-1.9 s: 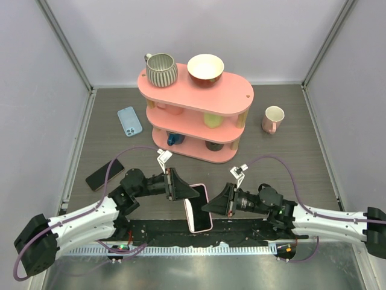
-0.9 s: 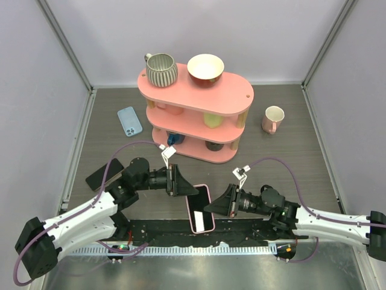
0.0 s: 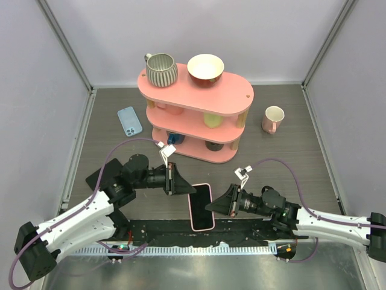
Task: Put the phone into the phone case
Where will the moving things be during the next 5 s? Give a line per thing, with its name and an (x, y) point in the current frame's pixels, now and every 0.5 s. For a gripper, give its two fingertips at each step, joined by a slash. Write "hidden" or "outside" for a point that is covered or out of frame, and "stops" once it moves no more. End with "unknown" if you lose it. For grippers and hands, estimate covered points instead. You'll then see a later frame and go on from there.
phone in pink case: (201, 207) (202, 207) (203, 197) (206, 191) (209, 186) (211, 185) stops
robot's left gripper: (194, 188)/(195, 189) (189, 187)/(194, 188) (169, 172)/(186, 172) (146, 157)/(167, 160) (142, 158)/(163, 162) (141, 160)/(162, 162) (133, 164)/(155, 159) (114, 167)/(127, 150) (106, 136)/(117, 120) (117, 129)/(124, 120) (118, 129)/(123, 124)
robot's right gripper: (205, 207)/(206, 206) (206, 207)/(206, 206) (207, 198)/(208, 197) (208, 192)/(210, 192) (214, 185)/(216, 185) (218, 185)/(223, 186) (222, 181)/(232, 183) (227, 177)/(241, 177) (227, 183)/(239, 183) stops

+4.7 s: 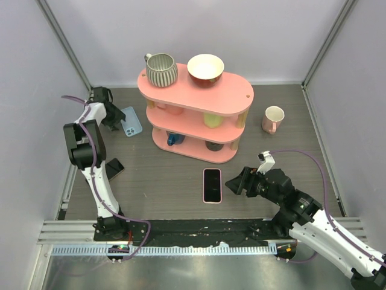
light blue phone case: (130, 121) (129, 122) (128, 130) (131, 146) (141, 155) (142, 162) (141, 162) (153, 169) (163, 181) (165, 186) (165, 186)
robot's left gripper: (118, 128)/(124, 121) (119, 129)/(124, 125) (122, 137)/(122, 137) (123, 151)/(123, 151) (137, 164)/(137, 164) (140, 172)/(140, 172) (139, 170)/(139, 170) (145, 175)/(145, 175) (157, 189)/(157, 189) (145, 181)/(163, 172) (101, 162)/(119, 149)
robot's right gripper: (226, 184)/(238, 184) (226, 184)/(238, 184) (226, 183)/(239, 184) (223, 179)/(233, 181) (192, 176)/(204, 177) (158, 167)/(170, 166) (148, 165)/(160, 164) (168, 163)/(183, 160) (191, 159)/(206, 158) (201, 159)/(216, 157) (218, 157)/(233, 155)

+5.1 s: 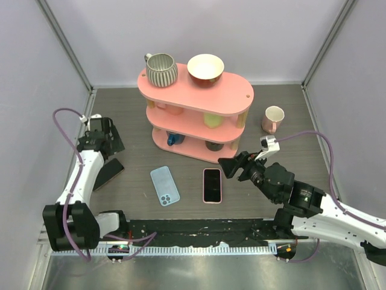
black phone: (105, 174) (105, 174) (105, 174) (105, 174) (103, 171) (101, 168) (100, 167) (100, 167) (100, 167) (104, 168) (113, 165)
robot's left gripper: (96, 157)/(116, 148) (102, 156)/(110, 149) (111, 174)/(111, 174) (115, 180)/(115, 180) (112, 173)/(112, 173) (107, 154)/(107, 154) (78, 156)/(81, 152) (78, 164)/(78, 164) (85, 169)/(85, 169) (94, 173)/(94, 173) (96, 172)/(110, 161)
robot's right gripper: (219, 159)/(234, 157) (221, 160)/(238, 157) (224, 159)/(240, 156) (224, 158)/(240, 156) (227, 156)/(243, 154) (228, 154)/(245, 153) (233, 154)/(249, 152) (248, 153)/(262, 152) (247, 156)/(262, 155) (246, 157)/(260, 156) (246, 158)/(259, 156)

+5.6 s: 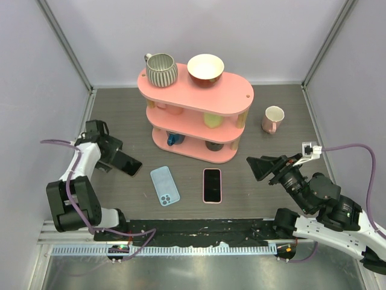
black phone: (124, 162) (124, 162) (124, 162) (124, 163) (125, 166) (131, 172) (150, 178) (162, 182) (164, 184) stops
robot's left gripper: (110, 167)/(119, 149) (115, 165)/(122, 147) (118, 171)/(126, 153) (119, 171)/(126, 155) (118, 173)/(127, 159) (123, 176)/(135, 163) (142, 180)/(157, 169) (153, 183)/(168, 172) (156, 185)/(170, 175) (154, 188)/(168, 178) (154, 188)/(169, 178)
robot's right gripper: (247, 158)/(261, 156) (251, 157)/(266, 156) (252, 156)/(267, 155) (251, 156)/(266, 155) (248, 157)/(263, 156) (233, 163)/(249, 162) (229, 164)/(244, 163) (229, 164)/(244, 163) (230, 165)/(246, 164) stops

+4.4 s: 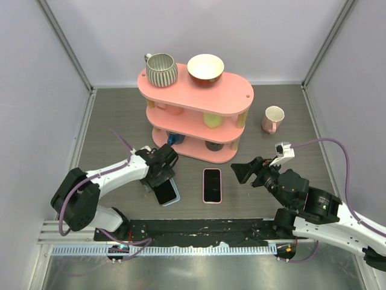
robot's left gripper: (153, 188)/(168, 178) (154, 188)/(169, 178) (156, 186)/(172, 177) (156, 186)/(172, 176) (155, 186)/(173, 176) (135, 166)/(148, 154) (136, 181)/(144, 171) (142, 184)/(149, 176) (139, 179)/(147, 170) (142, 185)/(149, 177) (145, 183)/(152, 176)
robot's right gripper: (232, 165)/(247, 164) (232, 165)/(247, 164) (231, 165)/(247, 164) (231, 166)/(246, 165) (228, 167)/(243, 166) (197, 186)/(211, 182) (167, 177)/(182, 172) (165, 181)/(176, 175) (164, 181)/(172, 177) (166, 187)/(176, 181) (166, 191)/(175, 186)

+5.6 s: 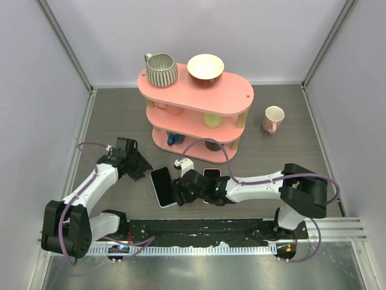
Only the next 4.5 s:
robot's left gripper: (144, 175)/(151, 168) (152, 165)/(156, 161) (148, 173)/(152, 169) (144, 179)/(153, 171) (150, 183)/(157, 177) (157, 179)/(157, 179) (155, 181)/(160, 176) (158, 180)/(161, 177) stops
robot's right gripper: (174, 198)/(185, 191) (177, 202)/(186, 196) (177, 201)/(187, 194) (172, 189)/(184, 183) (168, 190)/(178, 186) (170, 192)/(181, 187) (172, 190)/(184, 185) (166, 188)/(179, 184) (168, 187)/(179, 187) (171, 188)/(180, 189)

